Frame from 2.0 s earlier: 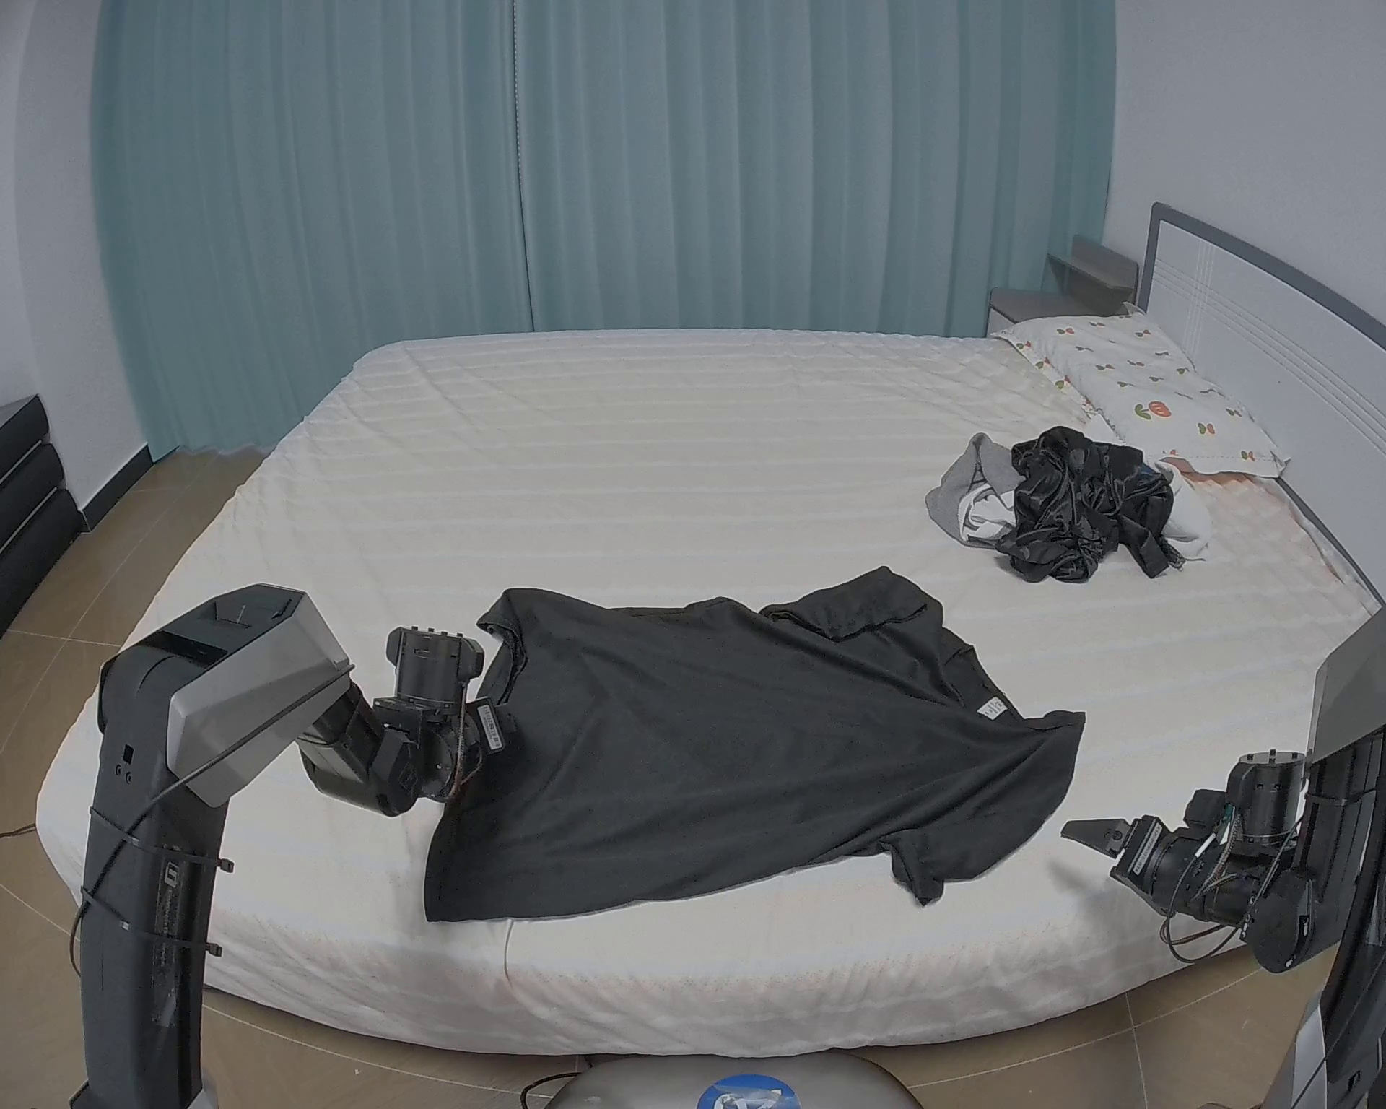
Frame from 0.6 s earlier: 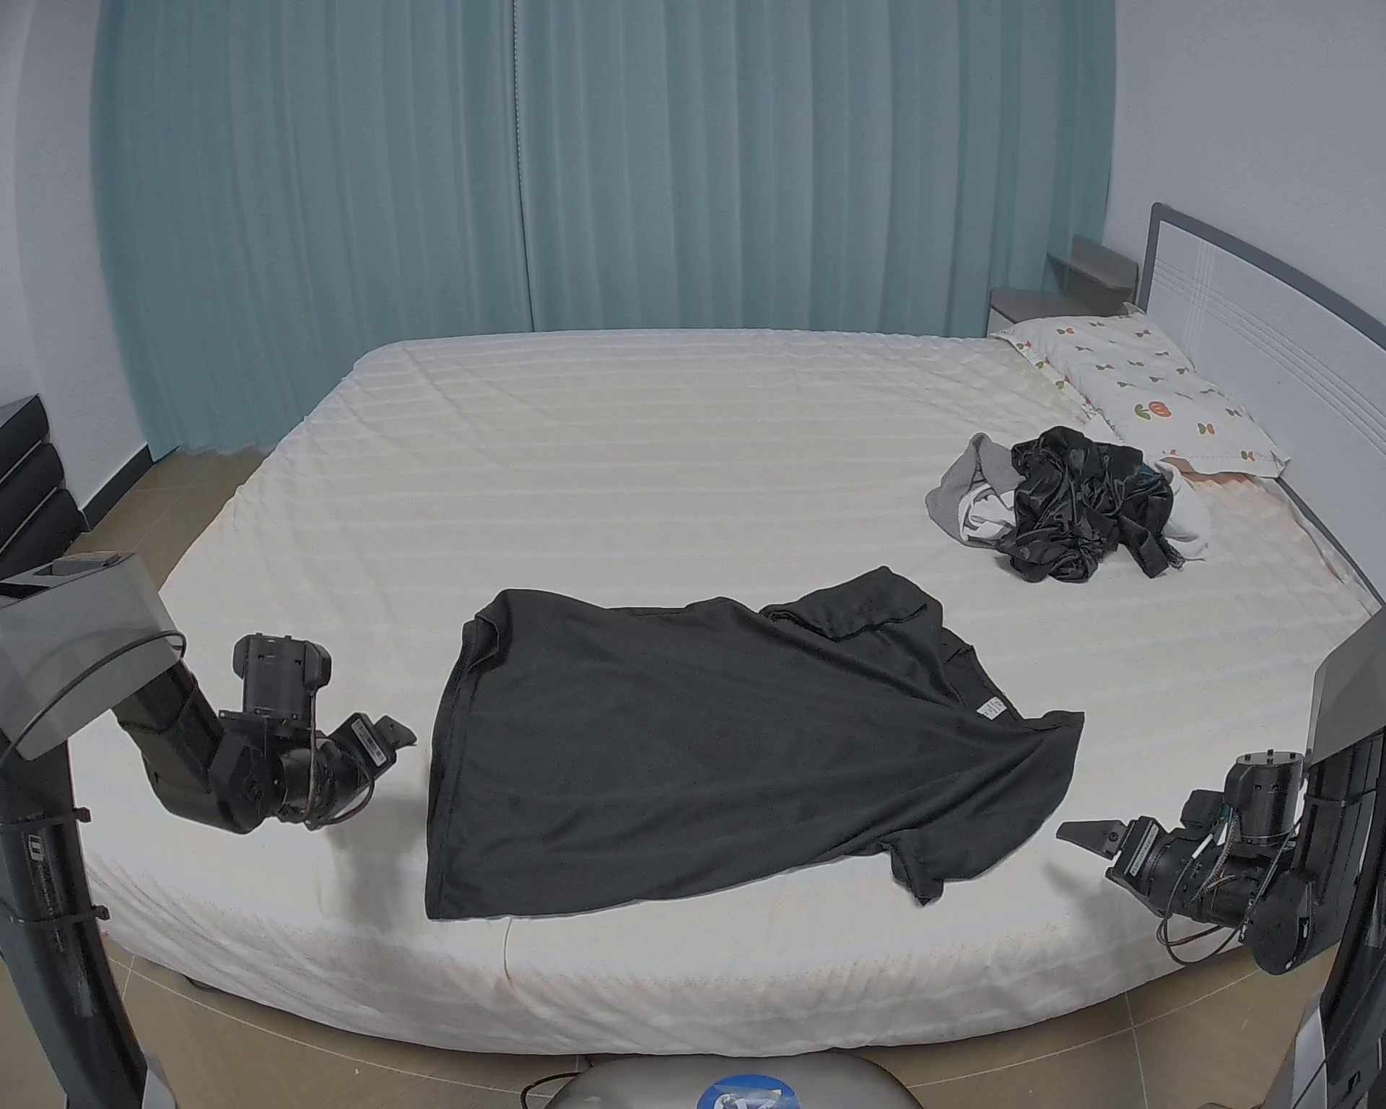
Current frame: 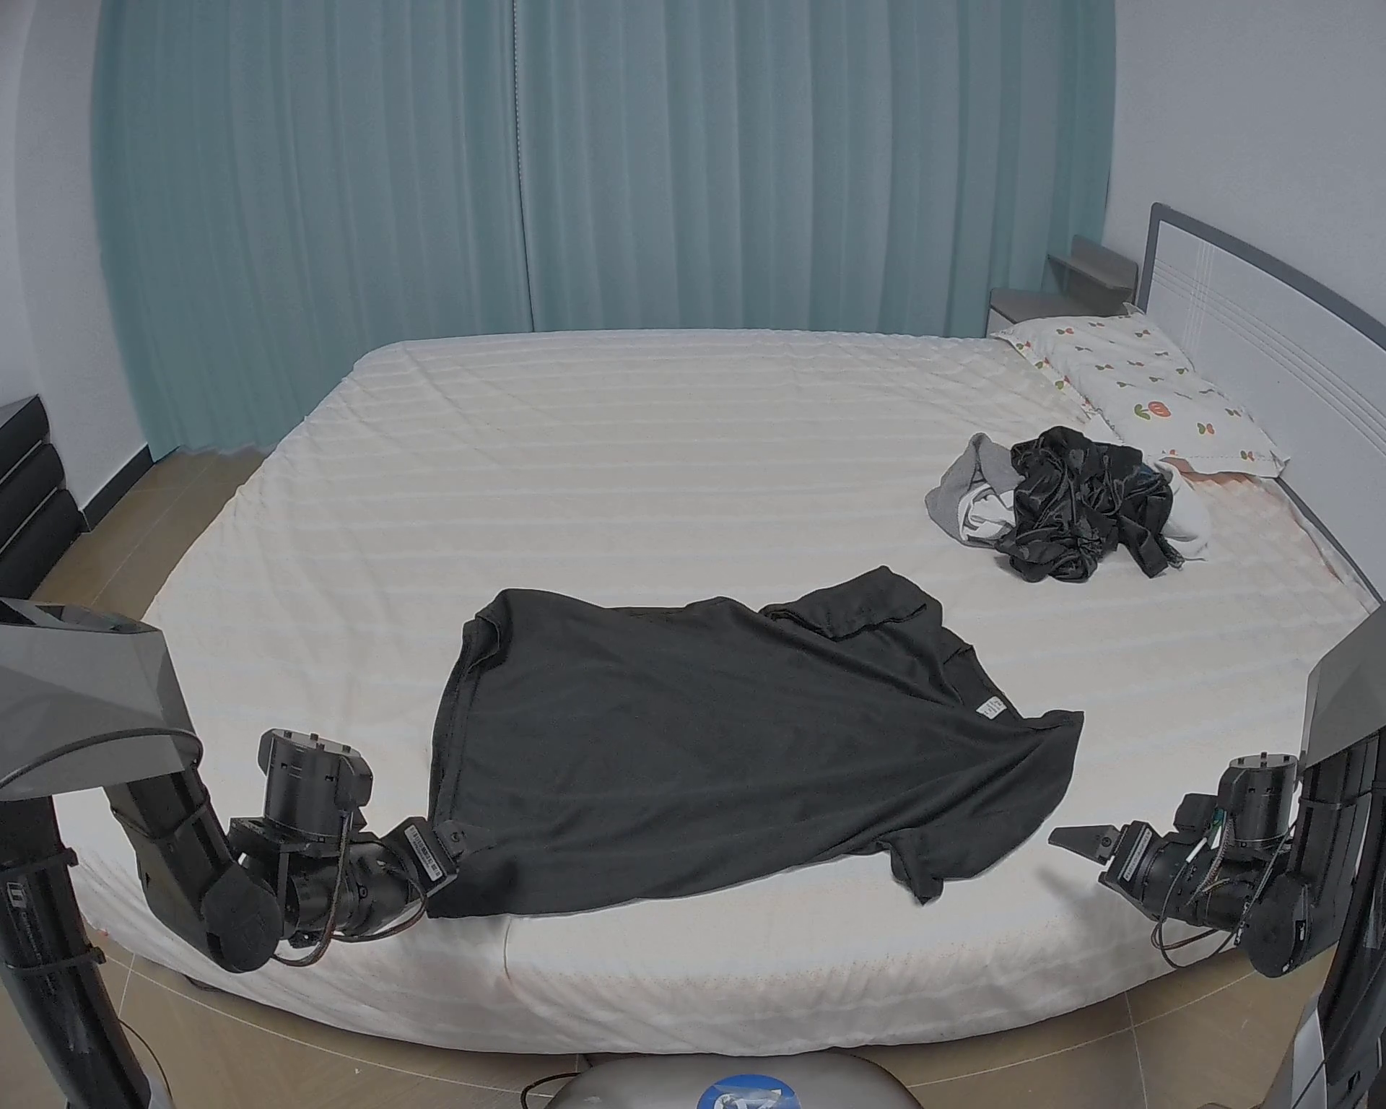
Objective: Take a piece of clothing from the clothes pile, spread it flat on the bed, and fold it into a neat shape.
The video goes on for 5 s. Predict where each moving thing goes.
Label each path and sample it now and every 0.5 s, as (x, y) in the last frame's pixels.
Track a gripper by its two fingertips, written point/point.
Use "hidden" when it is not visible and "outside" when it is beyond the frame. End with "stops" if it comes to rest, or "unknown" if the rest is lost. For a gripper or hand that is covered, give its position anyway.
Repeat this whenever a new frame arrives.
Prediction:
black T-shirt: (734, 741) (734, 741) (736, 739) (738, 738) (741, 737) (744, 735) (748, 733) (751, 753) (750, 785) (744, 790) (738, 795)
robot's left gripper: (414, 891)/(489, 840) (422, 902)/(494, 856) (444, 874)/(448, 871) (422, 842)/(426, 838) (414, 824)/(417, 820) (405, 806)/(408, 802) (388, 809)/(392, 805) (375, 838)/(379, 835) (374, 880)/(379, 878) (380, 895)/(385, 893) (381, 895)/(386, 893)
robot's right gripper: (1057, 829)/(1104, 870) (1051, 824)/(1099, 865) (1034, 806)/(1084, 845) (970, 800)/(1028, 831) (974, 833)/(997, 844) (1025, 817)/(1028, 819) (1065, 804)/(1068, 806) (1080, 856)/(1083, 857) (1083, 900)/(1086, 900) (1040, 879)/(1109, 886) (1022, 830)/(1080, 856)

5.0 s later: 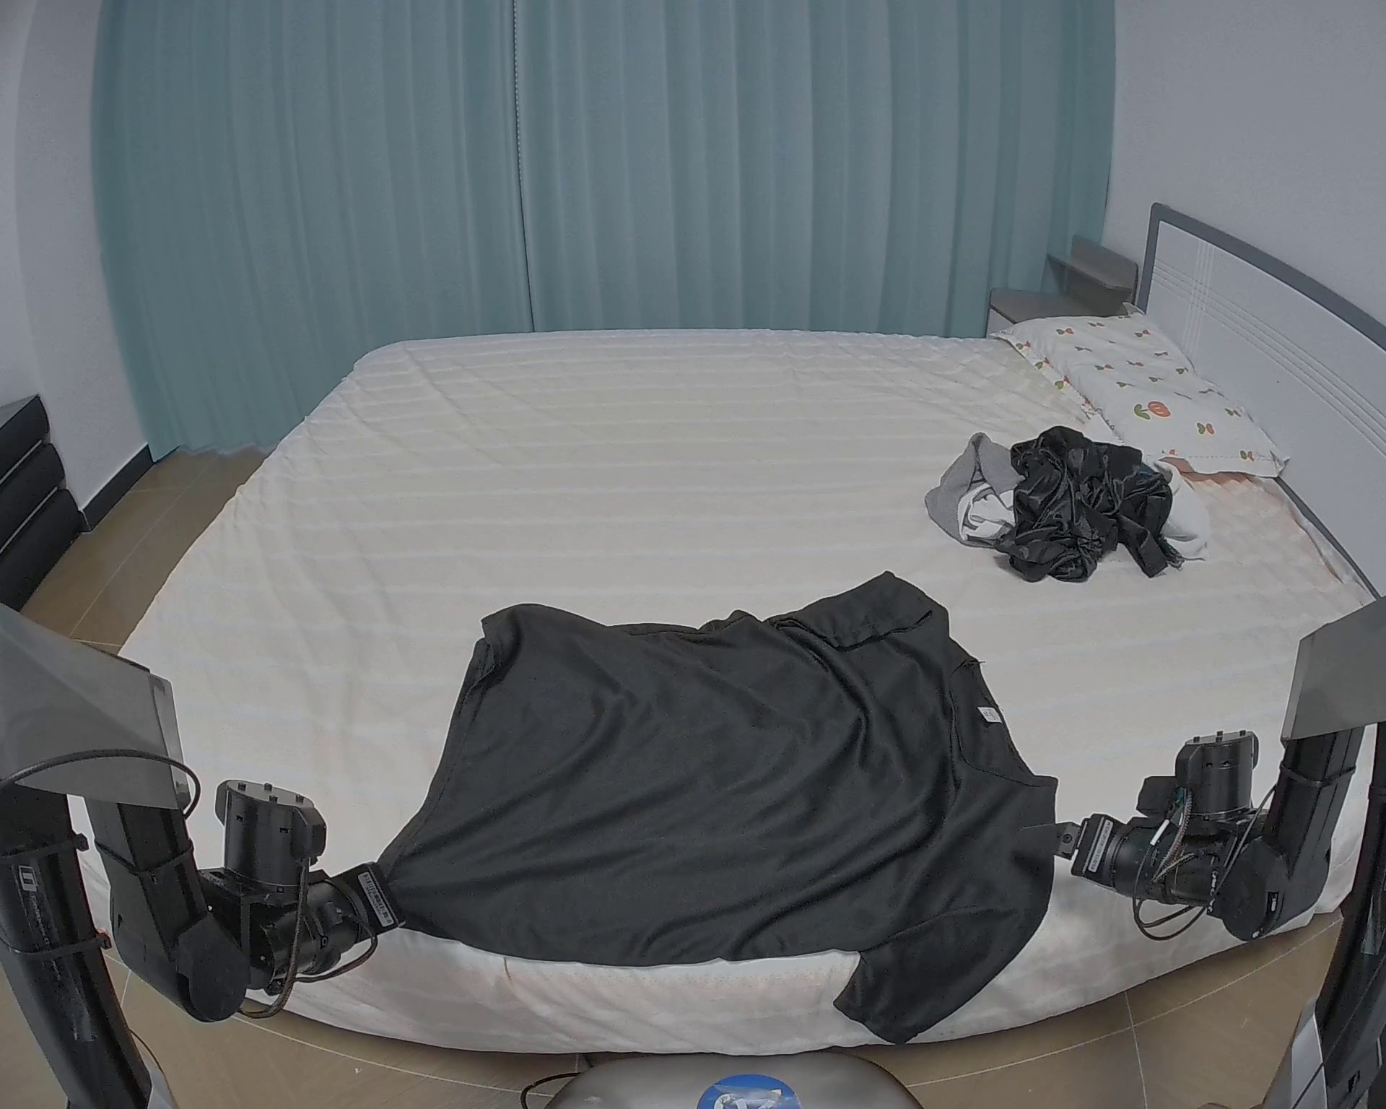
black T-shirt: (738, 795) (746, 795) (756, 795) (754, 801) (752, 805) (751, 806) (770, 807) (786, 824) (788, 858) (788, 875) (788, 874)
robot's left gripper: (381, 895)/(386, 893) (381, 898)/(386, 896) (381, 916)/(386, 914) (394, 940)/(399, 939) (360, 950)/(445, 922) (352, 898)/(429, 853) (345, 882)/(416, 832) (358, 873)/(425, 815) (379, 873)/(440, 809) (386, 877)/(444, 810) (396, 878)/(449, 807)
robot's right gripper: (1022, 830)/(1080, 856) (1052, 859)/(1055, 861) (1111, 863)/(1114, 864) (1109, 867)/(1112, 868) (1072, 851)/(1127, 865) (1091, 785)/(1138, 823) (1098, 768)/(1143, 810) (1092, 746)/(1138, 787) (988, 673)/(1041, 715) (906, 652)/(959, 705) (879, 642)/(931, 696)

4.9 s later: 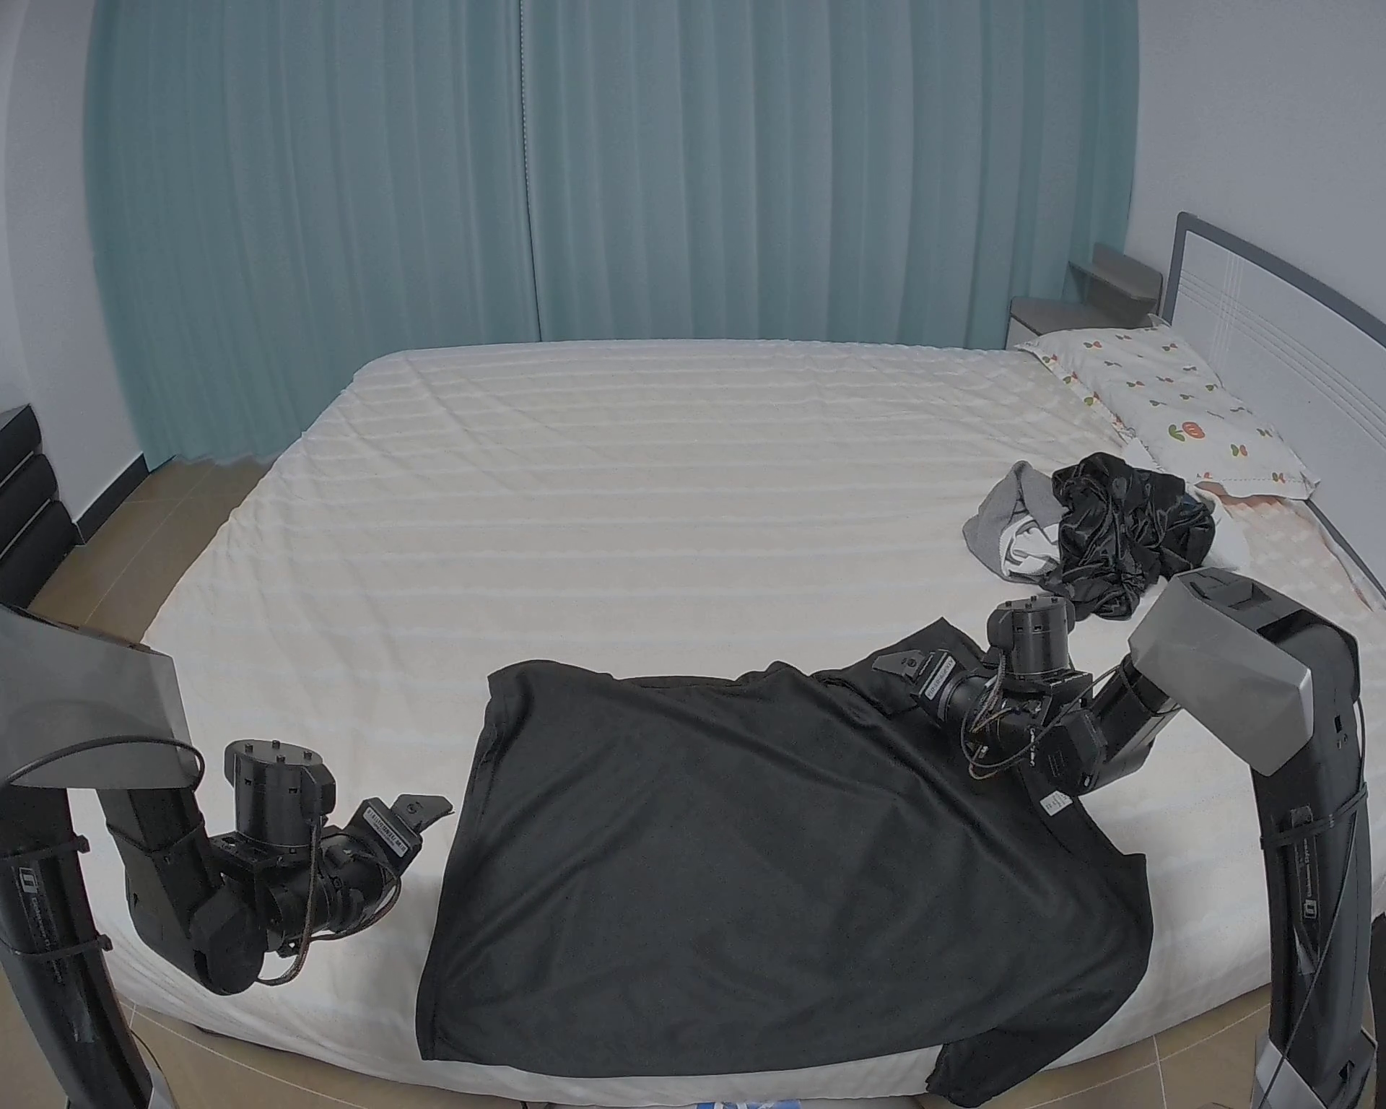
robot's left gripper: (395, 877)/(449, 806) (395, 883)/(449, 813) (396, 892)/(451, 822) (397, 896)/(451, 827) stops
robot's right gripper: (881, 653)/(934, 706) (865, 561)/(915, 615) (862, 510)/(916, 548) (850, 540)/(911, 569) (872, 569)/(926, 617) (886, 587)/(932, 645) (906, 604)/(951, 663) (914, 625)/(961, 684) (899, 567)/(941, 624) (902, 499)/(945, 546) (944, 581)/(999, 613)

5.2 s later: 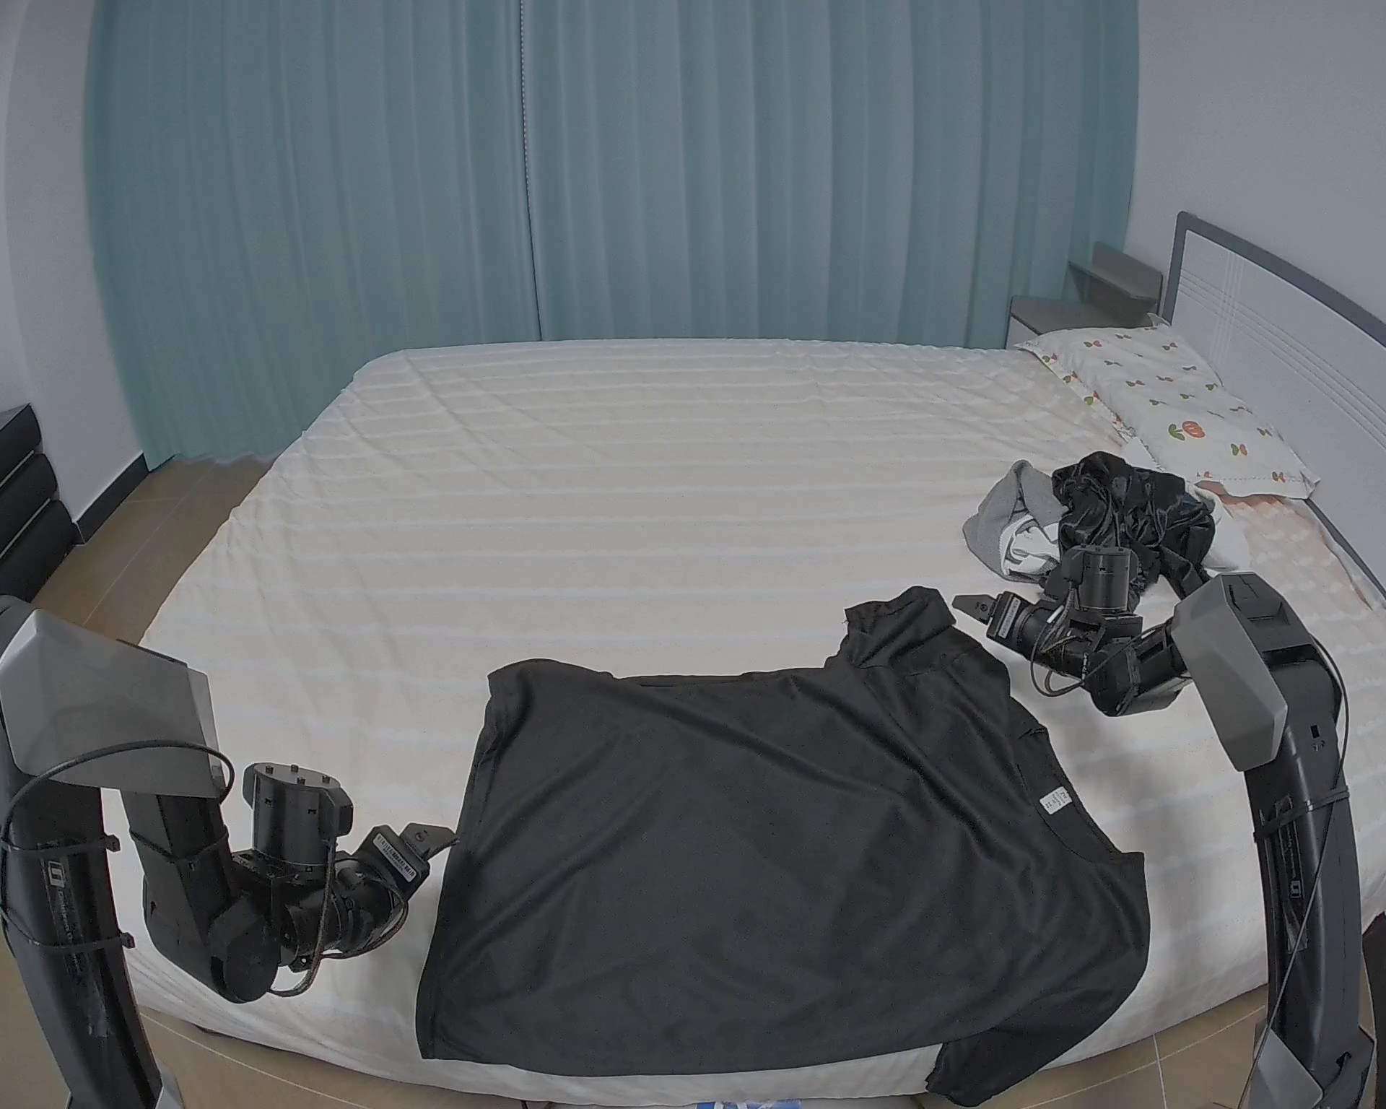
robot's left gripper: (398, 904)/(453, 836) (398, 904)/(453, 836) (398, 891)/(454, 822) (405, 767)/(465, 703) (449, 682)/(510, 623) (478, 694)/(536, 642) (487, 651)/(490, 648) (461, 628)/(464, 625) (460, 634)/(464, 631) stops
robot's right gripper: (959, 597)/(1014, 627) (951, 620)/(1004, 649) (990, 627)/(993, 629) (996, 608)/(1040, 642) (989, 633)/(1040, 671) (985, 640)/(1035, 678) (986, 637)/(1036, 675) (982, 624)/(1032, 661) (972, 628)/(995, 645) (1011, 585)/(1014, 588) (994, 598)/(1023, 619)

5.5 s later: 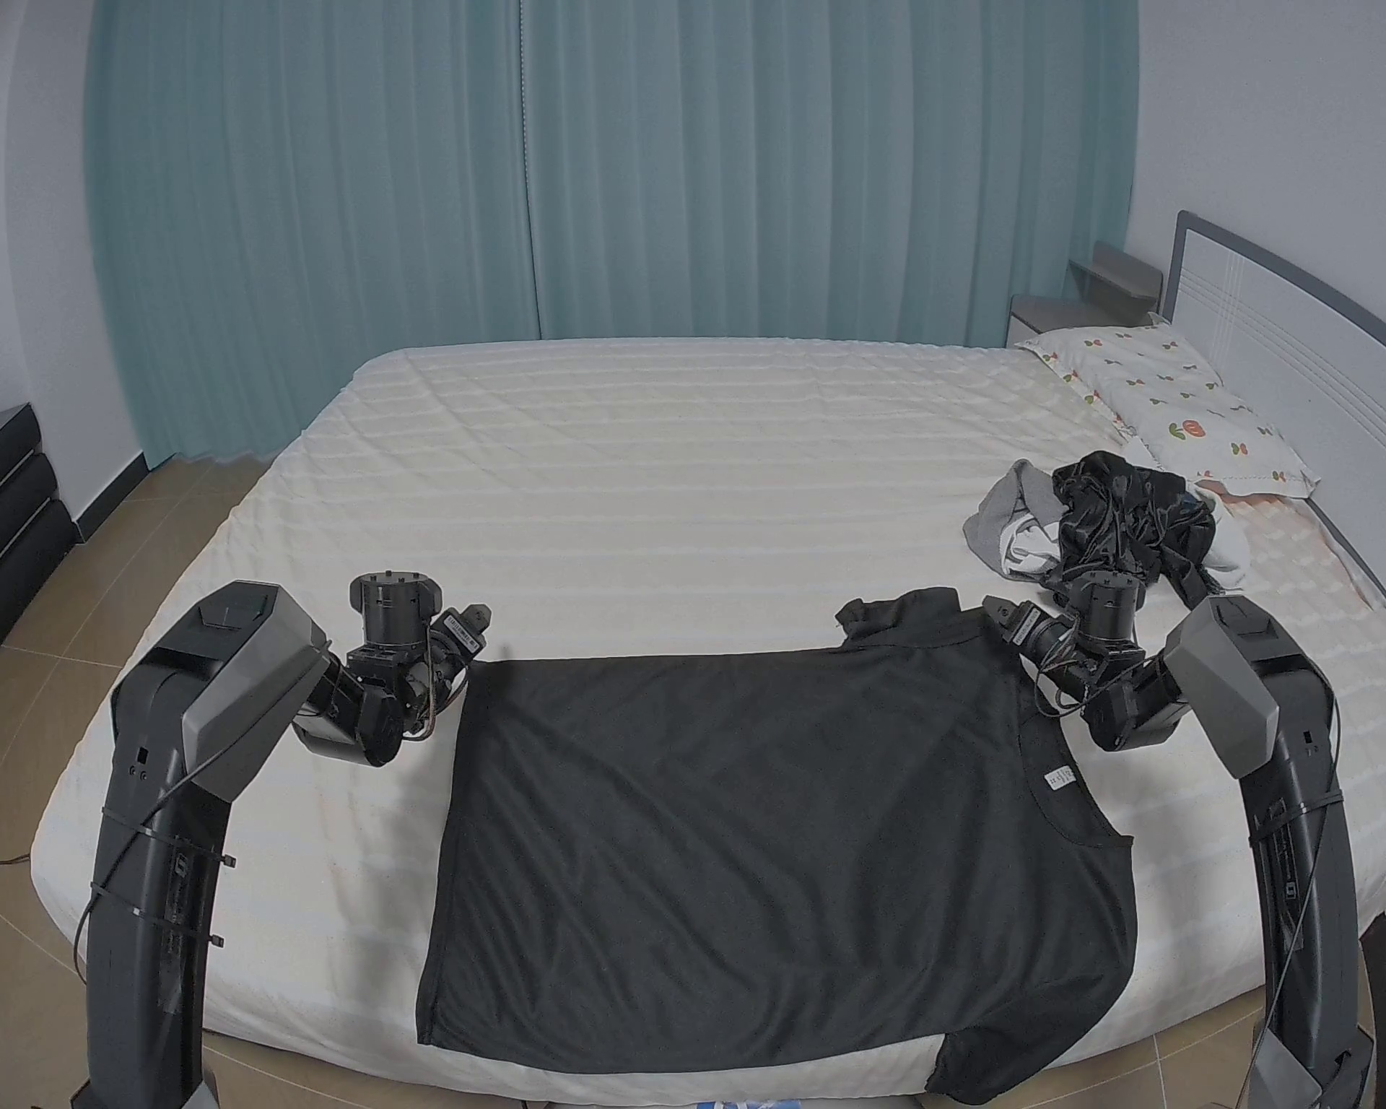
black T-shirt: (780, 847) (780, 847) (778, 817) (776, 789) (748, 787) (721, 791) stops
robot's left gripper: (424, 672)/(479, 616) (389, 720)/(446, 660) (372, 807)/(430, 738) (388, 843)/(442, 769) (424, 852)/(481, 779) (410, 848)/(463, 773) (406, 849)/(459, 773) (406, 855)/(459, 780) (403, 862)/(457, 788) (400, 869)/(455, 796) (391, 878)/(449, 809)
robot's right gripper: (998, 595)/(1049, 633) (1043, 631)/(1097, 674) (1082, 699)/(1136, 743) (1084, 705)/(1133, 749) (1059, 710)/(1108, 752) (1026, 716)/(1073, 757) (982, 714)/(1029, 750) (1023, 733)/(1026, 735) (1042, 728)/(1045, 730) (1060, 725)/(1062, 727) (1043, 708)/(1089, 751)

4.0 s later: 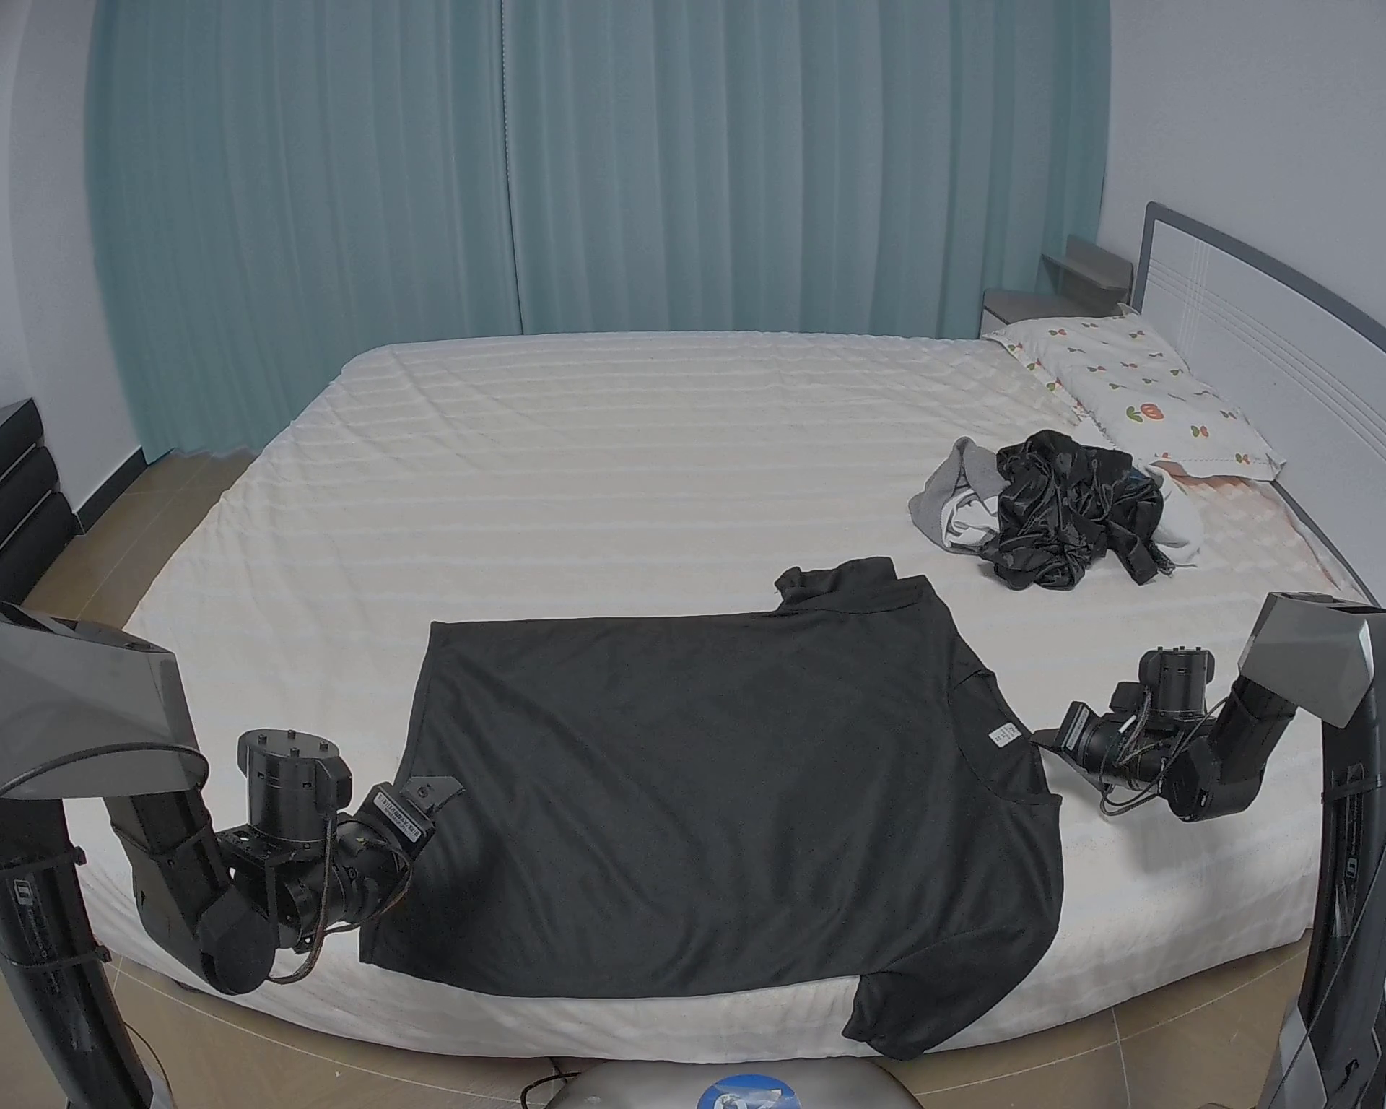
black T-shirt: (721, 795) (722, 794) (723, 793) (725, 785) (726, 776) (727, 767) (728, 765) (728, 763) (729, 759) (730, 753) (730, 745)
robot's left gripper: (403, 862)/(457, 788) (400, 869)/(455, 796) (391, 878)/(449, 809) (370, 905)/(437, 848) (361, 926)/(434, 879) (375, 920)/(448, 878) (406, 915)/(411, 912) (389, 896)/(393, 893) (388, 875)/(391, 872) (384, 867)/(388, 864) (382, 847)/(385, 843)
robot's right gripper: (1042, 728)/(1045, 730) (1060, 725)/(1062, 727) (1043, 708)/(1089, 751) (1055, 783)/(1102, 829) (1055, 791)/(1099, 839) (1051, 811)/(1095, 857) (1049, 819)/(1094, 865) (1045, 842)/(1094, 880) (1018, 826)/(1069, 861) (1041, 814)/(1044, 816) (1037, 760)/(1039, 762)

